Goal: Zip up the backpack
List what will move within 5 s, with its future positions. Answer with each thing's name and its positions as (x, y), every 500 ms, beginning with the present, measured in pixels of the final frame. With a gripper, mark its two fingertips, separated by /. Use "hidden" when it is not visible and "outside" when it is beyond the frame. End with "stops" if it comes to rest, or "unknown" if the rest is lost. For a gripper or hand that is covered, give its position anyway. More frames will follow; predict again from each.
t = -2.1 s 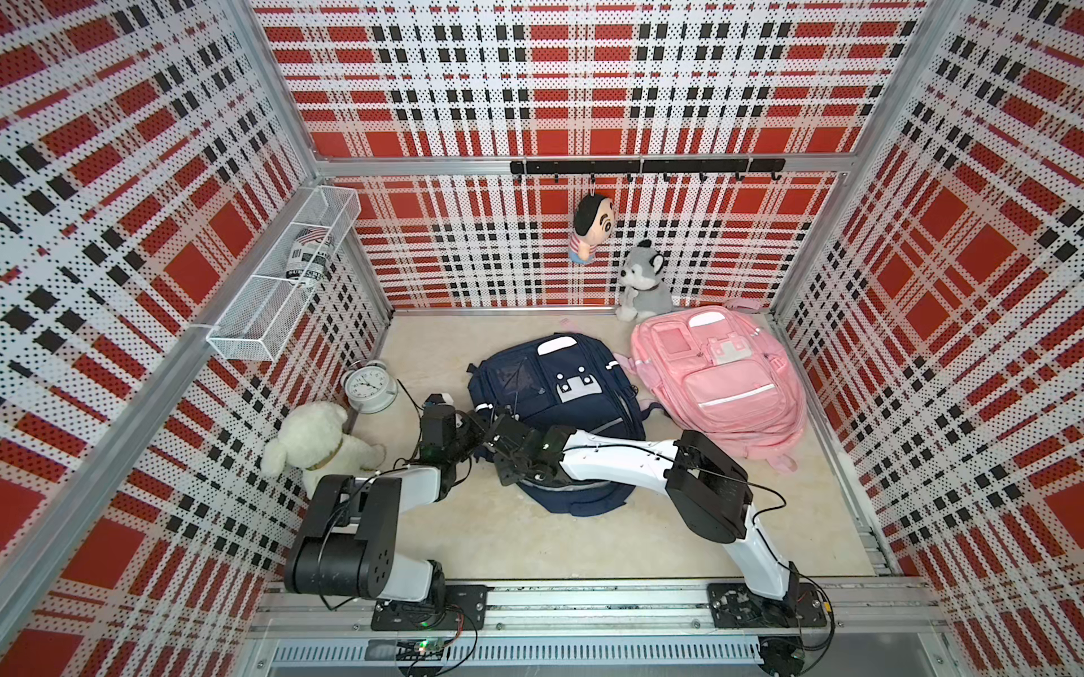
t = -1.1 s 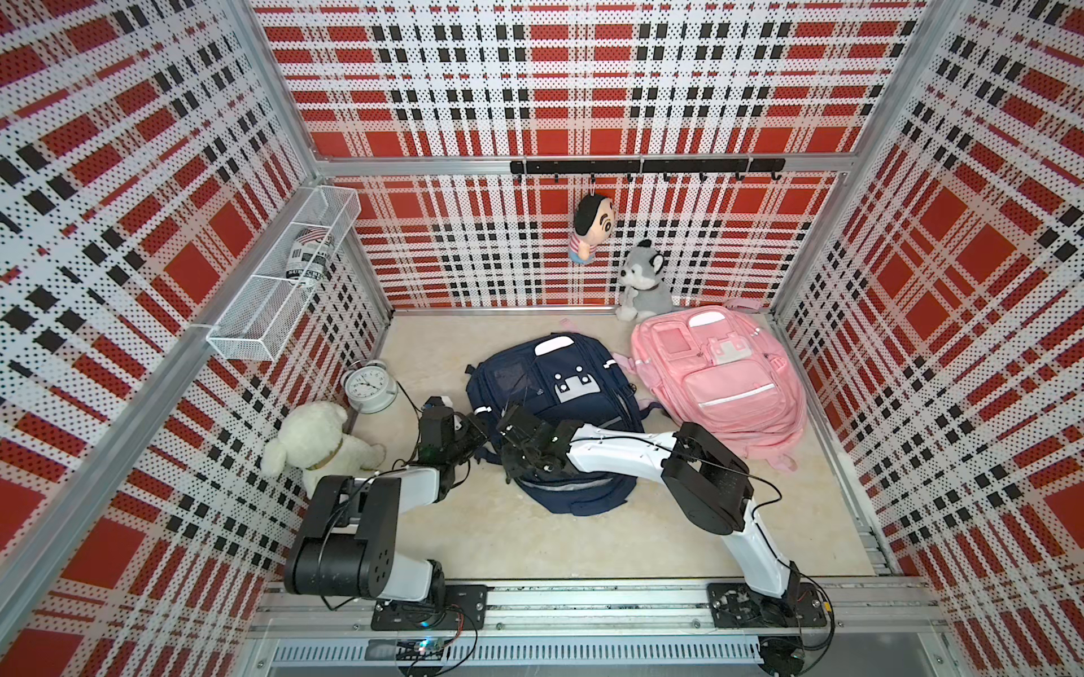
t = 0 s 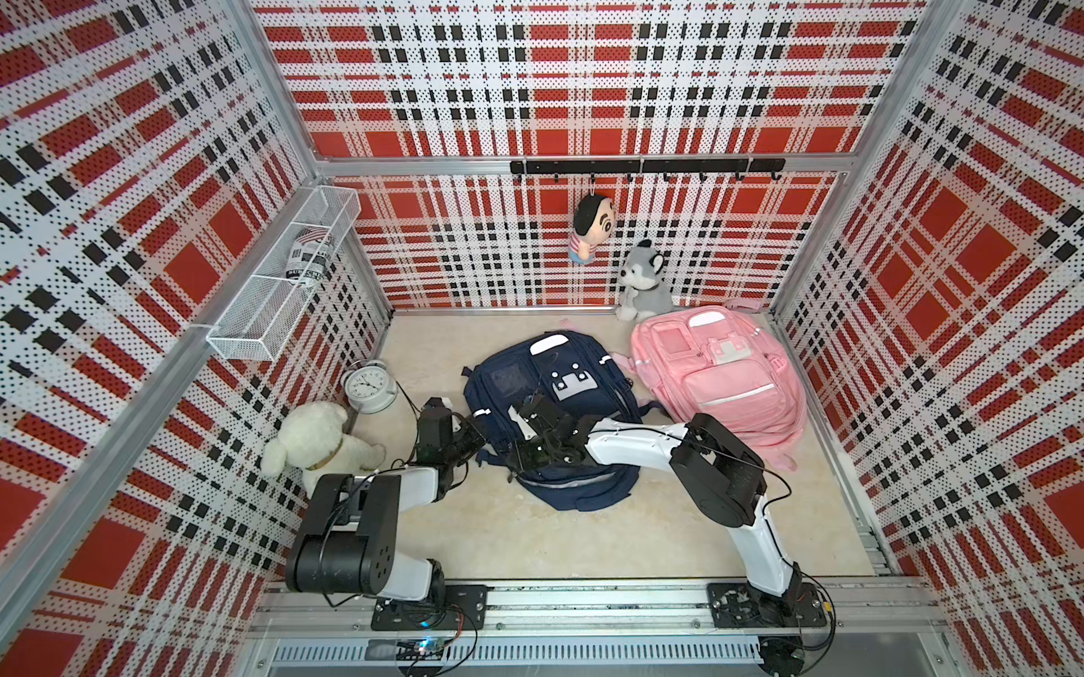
robot's left gripper: (483, 426)/(485, 425) (483, 426)/(485, 425) (483, 427)/(484, 426) (482, 428)/(483, 427) (481, 429)/(482, 428) (479, 427)/(480, 426) (472, 425)/(473, 425) (476, 420)/(478, 419) (477, 425)/(486, 417) (496, 420)/(507, 412) (507, 432)/(517, 425)
robot's right gripper: (508, 458)/(515, 457) (509, 457)/(515, 456) (512, 456)/(515, 456) (516, 457)/(517, 456) (521, 460)/(522, 459) (529, 463)/(530, 462) (532, 460)/(533, 460) (517, 467)/(524, 463) (518, 487)/(525, 483) stops

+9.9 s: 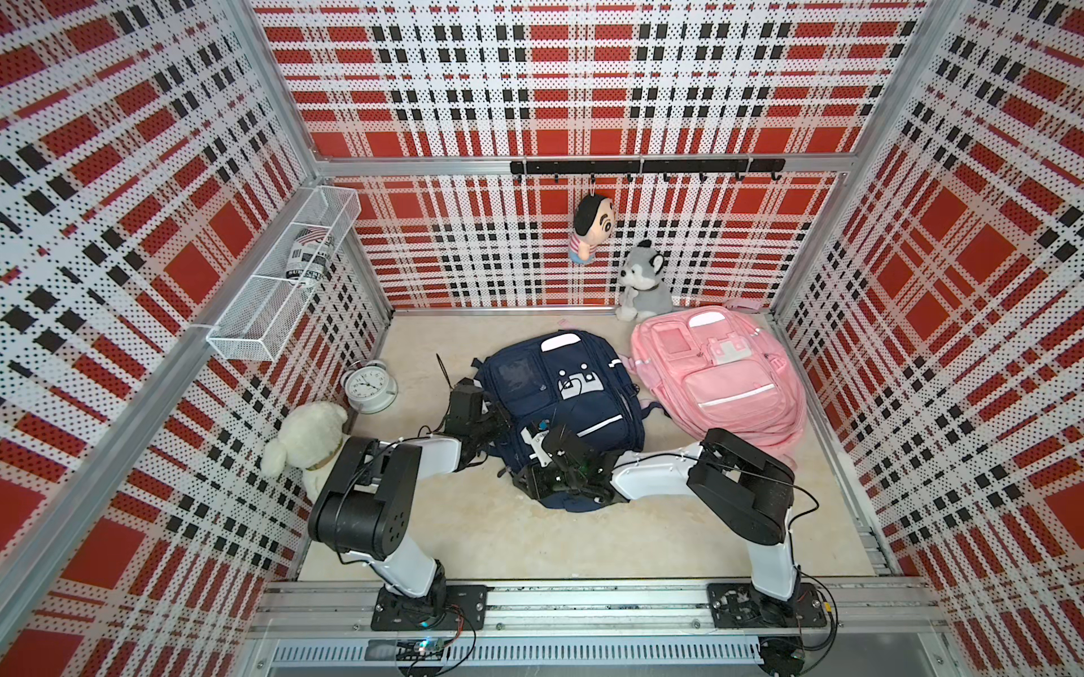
navy blue backpack: (562, 415) (564, 416) (561, 418) (559, 420) (556, 417) (550, 406) stops
robot's left gripper: (508, 417)/(510, 416) (512, 413)/(514, 411) (510, 407)/(512, 406) (509, 404)/(510, 402) (509, 400)/(511, 398) (512, 397)/(513, 395) (515, 397)/(516, 395) (517, 398)/(518, 396) (520, 401)/(521, 399) stops
robot's right gripper: (514, 482)/(526, 477) (522, 482)/(533, 479) (527, 478)/(536, 476) (531, 466)/(540, 464) (526, 467)/(537, 464) (533, 461)/(547, 456) (538, 457)/(553, 450) (540, 452)/(554, 446) stops

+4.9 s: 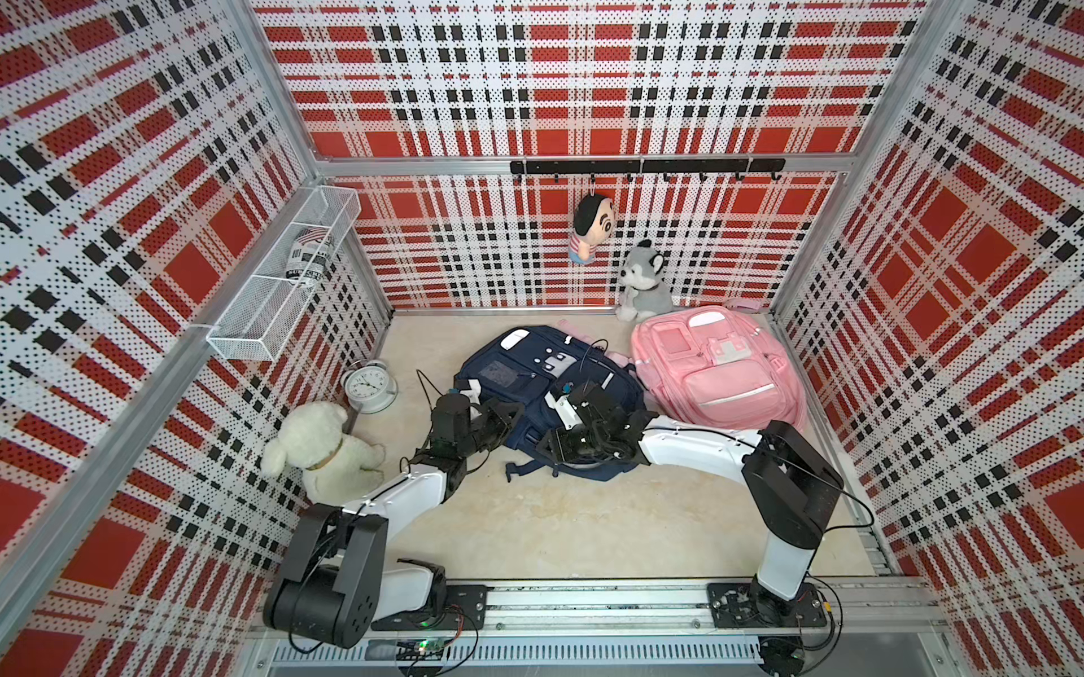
robot's left gripper: (523, 408)/(524, 406) (521, 417)/(522, 415) (524, 421)/(525, 418) (525, 421)/(526, 418) (523, 425)/(524, 423) (525, 423)/(527, 421) (508, 421)/(510, 419) (493, 412)/(495, 411) (484, 396)/(487, 394) (485, 395)/(507, 382) (519, 422)/(541, 409)
robot's right gripper: (540, 446)/(552, 442) (542, 447)/(555, 444) (545, 449)/(555, 446) (551, 448)/(554, 447) (556, 453)/(558, 452) (566, 457)/(568, 456) (575, 463)/(578, 461) (588, 456)/(590, 455) (604, 429)/(606, 428) (597, 452)/(600, 451) (574, 449)/(576, 447)

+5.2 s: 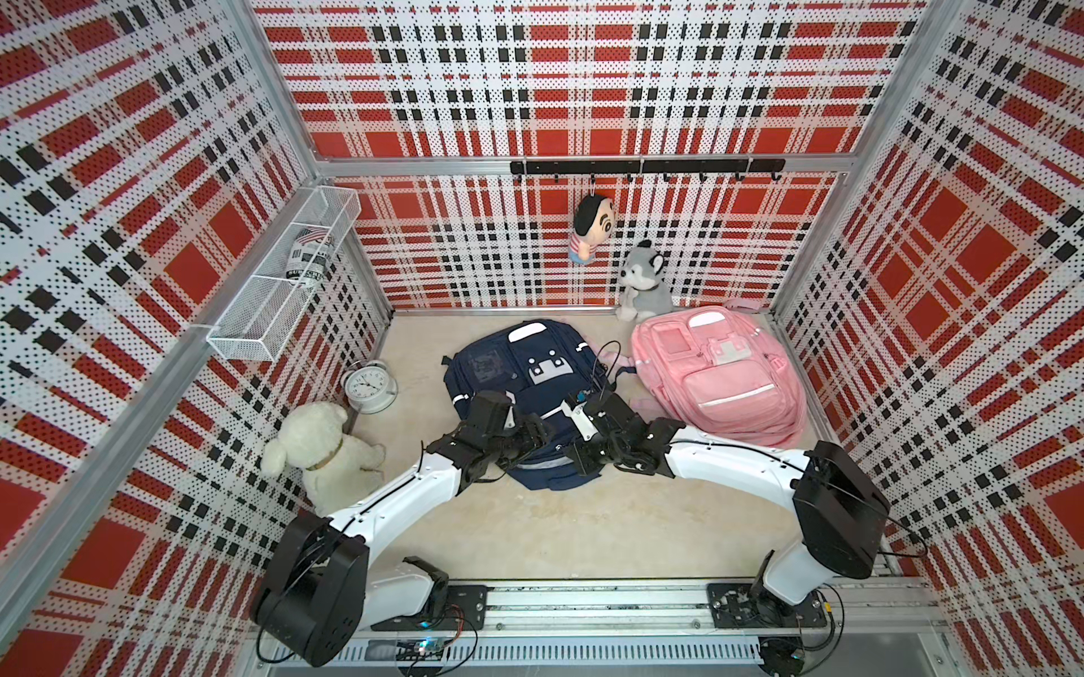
robot's left gripper: (533, 444)/(554, 429) (539, 459)/(557, 441) (538, 468)/(552, 446) (532, 467)/(544, 445) (528, 475)/(539, 453) (530, 468)/(531, 465) (508, 463)/(510, 460) (494, 457)/(496, 454) (493, 453)/(495, 451) (484, 460)/(493, 450) (519, 462)/(535, 445)
robot's right gripper: (565, 453)/(567, 452) (557, 462)/(560, 460) (551, 462)/(554, 460) (550, 469)/(553, 467) (549, 473)/(551, 471) (552, 477)/(554, 475) (579, 466)/(581, 464) (603, 442)/(605, 441) (604, 415)/(605, 414) (591, 439)/(593, 438) (577, 445)/(579, 443)

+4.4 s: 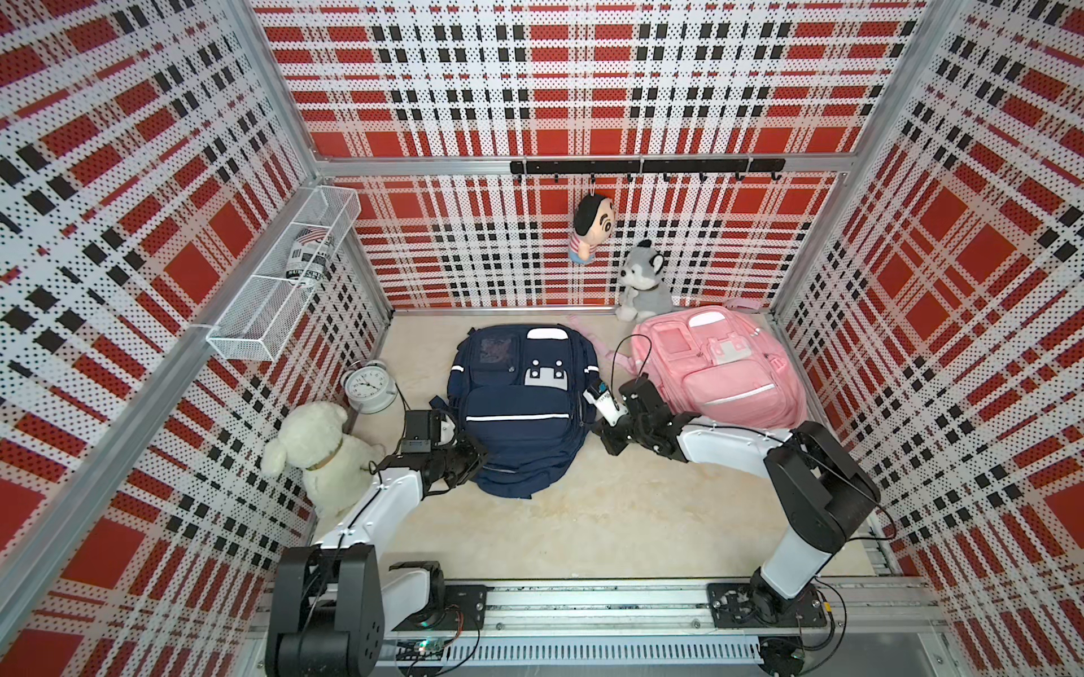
navy blue backpack: (523, 406) (523, 409) (523, 411) (523, 411) (522, 411) (523, 410) (532, 405) (537, 403) (539, 402) stops
robot's left gripper: (488, 456)/(492, 451) (507, 461)/(523, 444) (533, 462)/(548, 444) (534, 472)/(544, 449) (541, 468)/(549, 446) (536, 469)/(540, 460) (532, 460)/(533, 458) (530, 460)/(531, 457) (522, 438)/(549, 411) (437, 374)/(467, 349) (476, 400)/(506, 380)
robot's right gripper: (593, 428)/(595, 426) (581, 443)/(583, 442) (574, 445)/(576, 444) (569, 440)/(571, 438) (568, 439)/(570, 438) (571, 449)/(574, 447) (579, 448)/(581, 447) (602, 415)/(604, 413) (604, 416)/(627, 405) (573, 443)/(598, 441) (578, 428)/(603, 432)

